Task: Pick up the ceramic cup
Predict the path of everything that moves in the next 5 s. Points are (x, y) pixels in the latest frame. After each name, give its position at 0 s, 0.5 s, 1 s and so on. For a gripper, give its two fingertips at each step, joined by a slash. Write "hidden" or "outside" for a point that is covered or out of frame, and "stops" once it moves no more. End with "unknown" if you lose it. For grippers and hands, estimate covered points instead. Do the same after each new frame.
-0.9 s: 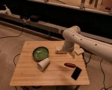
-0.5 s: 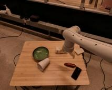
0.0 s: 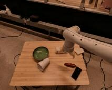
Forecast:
robot's right gripper: (73, 59)/(60, 54) (73, 59)/(60, 54) (73, 59)/(60, 54) (73, 59)/(60, 54) (73, 57)/(61, 52) (69, 55)/(59, 48) (69, 55)/(58, 48) (60, 55)/(49, 50) (56, 58)/(44, 54) (52, 61)/(41, 57) (51, 64)/(40, 60)

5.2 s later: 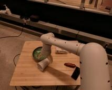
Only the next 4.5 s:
white ceramic cup: (44, 64) (44, 64) (44, 64) (44, 65) (44, 66) (44, 66) (43, 66) (43, 65) (44, 62) (46, 60)
robot's right gripper: (51, 64)/(40, 60) (50, 65)/(39, 61) (50, 68)/(39, 63) (50, 69)/(39, 65) (50, 71)/(39, 67) (49, 72)/(39, 69) (45, 71)/(41, 71) (43, 69)/(42, 69) (43, 66)/(43, 66) (46, 63)/(45, 63)

